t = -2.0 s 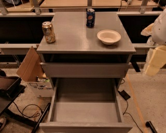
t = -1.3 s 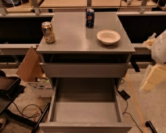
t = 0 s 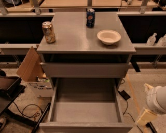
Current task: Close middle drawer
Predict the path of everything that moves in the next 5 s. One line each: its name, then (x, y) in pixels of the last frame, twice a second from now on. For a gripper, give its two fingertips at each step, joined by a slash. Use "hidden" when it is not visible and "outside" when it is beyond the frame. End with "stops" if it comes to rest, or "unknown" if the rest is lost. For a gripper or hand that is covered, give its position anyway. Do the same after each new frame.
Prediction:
robot gripper: (144, 85)/(137, 124) (136, 96)/(129, 129) (123, 117)/(121, 132) (117, 128)/(117, 132) (111, 132)/(112, 132) (106, 131)/(107, 132) (104, 127)/(105, 130) (104, 128)/(105, 131) (104, 130)/(105, 132) (104, 131)/(105, 132) (103, 132)/(105, 132)

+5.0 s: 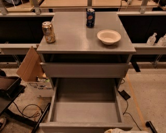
gray drawer: (86, 104) (86, 102) (86, 99) (86, 96) (86, 91) (86, 86) (86, 82) (86, 80) stops
robot gripper: (103, 132)/(105, 132) (101, 132)/(103, 132) (100, 130)/(101, 132) (97, 127)/(98, 130) (94, 118)/(95, 121) (90, 110)/(91, 112) (89, 102)/(90, 104) (90, 97)/(91, 99) (89, 96)/(90, 98) (88, 96)/(89, 97) (88, 98)/(89, 99)

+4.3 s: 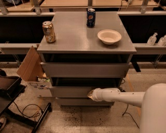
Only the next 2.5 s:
robot gripper: (87, 95)/(88, 97) (88, 97)/(89, 99) (88, 99)/(89, 101) (92, 101)/(93, 102) (102, 101)/(103, 102) (109, 101)/(110, 103)

